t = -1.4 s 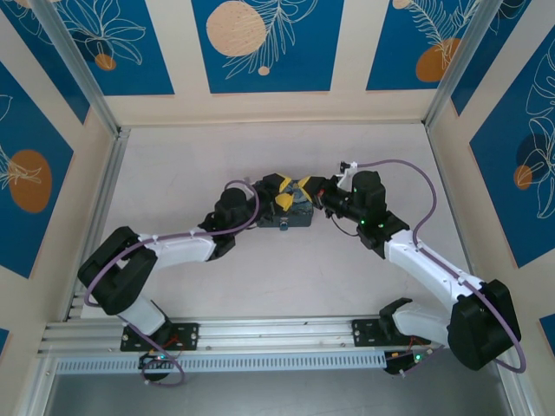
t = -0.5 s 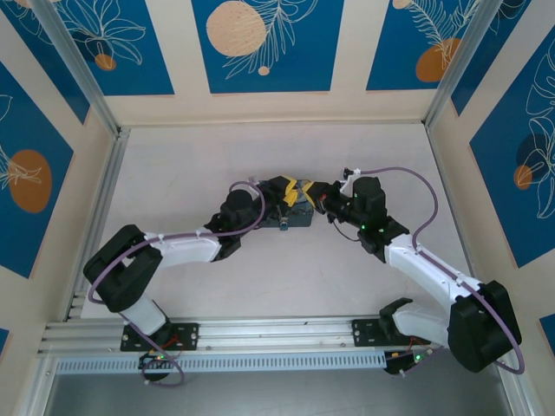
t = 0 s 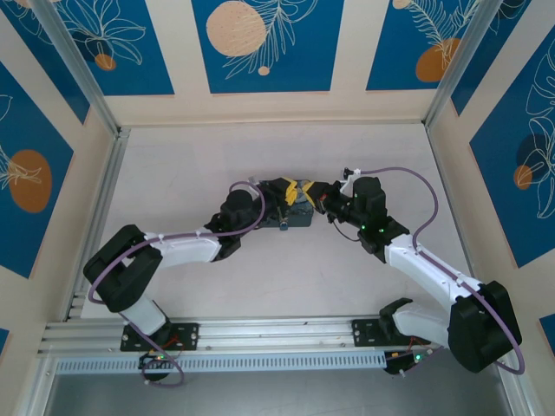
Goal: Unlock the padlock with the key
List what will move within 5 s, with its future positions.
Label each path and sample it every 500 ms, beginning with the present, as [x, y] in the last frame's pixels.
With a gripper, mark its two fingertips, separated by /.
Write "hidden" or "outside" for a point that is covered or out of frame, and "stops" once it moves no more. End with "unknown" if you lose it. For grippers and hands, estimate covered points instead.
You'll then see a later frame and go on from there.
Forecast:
robot's left gripper: [296, 187]/[295, 183] [296, 188]/[296, 188] [288, 190]/[288, 190] [295, 182]/[295, 182] [297, 179]/[297, 179] [296, 176]/[296, 176] [294, 179]/[296, 177] [273, 183]/[282, 172] [285, 187]/[290, 180] [288, 183]/[290, 180] [290, 183]/[290, 181]
robot's right gripper: [305, 188]/[305, 188] [305, 188]/[306, 189] [327, 181]/[331, 193] [310, 185]/[313, 192] [300, 183]/[302, 188] [299, 185]/[301, 187] [300, 187]/[300, 188] [304, 192]/[304, 192] [300, 192]/[300, 193] stops

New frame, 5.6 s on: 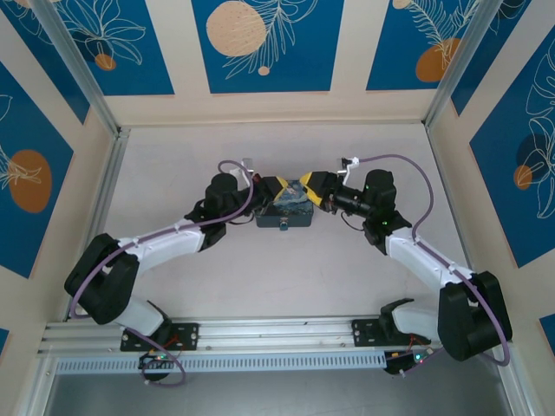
robot's right gripper: [301, 179]/[304, 188] [296, 178]/[299, 186] [290, 180]/[292, 187] [290, 185]/[292, 190] [289, 188]/[290, 192] [290, 188]/[291, 188] [293, 183]/[296, 190] [293, 176]/[295, 181] [288, 181]/[289, 185] [288, 186]/[289, 188] [289, 188]/[290, 190]

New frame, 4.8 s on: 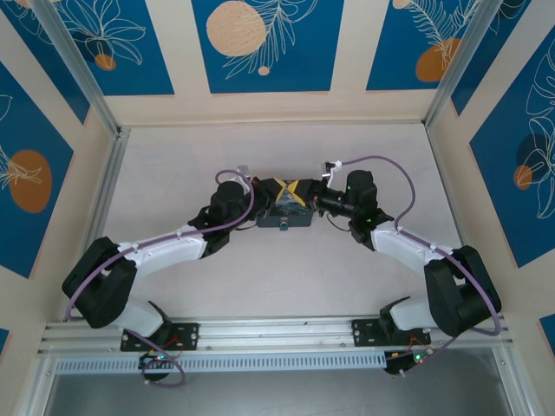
small metal key: [288, 186] [288, 187] [295, 187] [305, 187] [302, 189] stops
robot's left gripper: [284, 185]/[284, 185] [284, 185]/[284, 185] [279, 192]/[283, 184] [260, 221]/[281, 215] [267, 233]/[288, 235] [277, 230]/[295, 234] [282, 224]/[300, 229] [292, 220]/[309, 221] [293, 219]/[305, 216] [295, 222]/[305, 218] [291, 219]/[299, 215]
robot's right gripper: [289, 187]/[290, 189] [290, 189]/[290, 189] [295, 191]/[295, 191] [307, 184]/[307, 184] [303, 191]/[303, 191] stops

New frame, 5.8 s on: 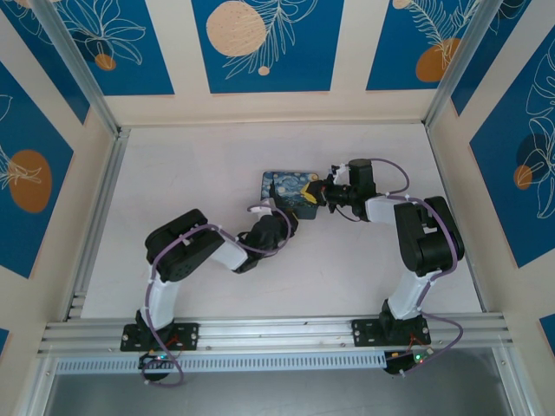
blue painted tin box: [290, 194] [287, 194] [288, 194] [293, 195] [297, 195] [302, 196] stops
small metal key: [300, 192] [301, 190] [306, 185] [311, 202] [315, 219] [319, 228] [319, 220] [317, 213] stops
robot's left gripper: [291, 220]/[294, 218] [293, 218]/[294, 217] [294, 219]/[295, 219] [299, 221]/[299, 221] [303, 218]/[303, 218] [306, 209]/[306, 209] stops
robot's right gripper: [303, 191]/[303, 191] [303, 190]/[304, 191] [310, 186]/[310, 187] [320, 213]/[320, 213] [321, 231]/[322, 231] [323, 227]/[323, 228] [324, 218]/[324, 219] [324, 212]/[324, 212] [321, 212]/[321, 213] stops

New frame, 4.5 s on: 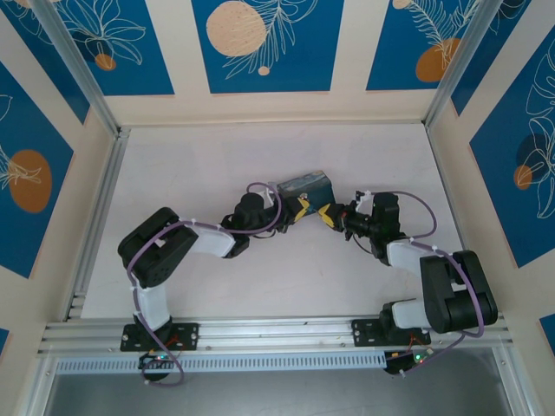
robot's right gripper: [320, 211]/[320, 211] [320, 209]/[320, 210] [320, 210]/[321, 210] [320, 209]/[320, 209] [318, 208]/[319, 208] [318, 207]/[318, 207] [316, 204]/[316, 204] [315, 199]/[315, 199] [315, 196]/[315, 196] [317, 200]/[317, 200] [315, 202]/[316, 202]

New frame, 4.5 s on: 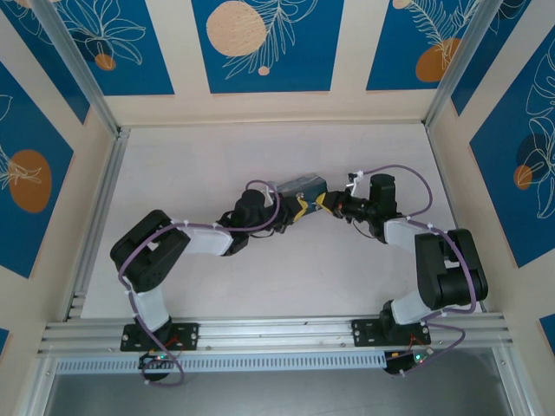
blue painted tin box: [300, 196] [300, 196] [300, 195] [300, 195] [302, 195] [304, 196] [305, 196] [307, 200] stops
robot's right gripper: [317, 199]/[317, 200] [315, 202]/[316, 202] [313, 202]/[313, 202] [314, 204]/[314, 204] [315, 203]/[316, 203] [317, 203]/[318, 203] [318, 202]/[318, 202] [319, 206]/[320, 207] [319, 211]/[320, 212] stops

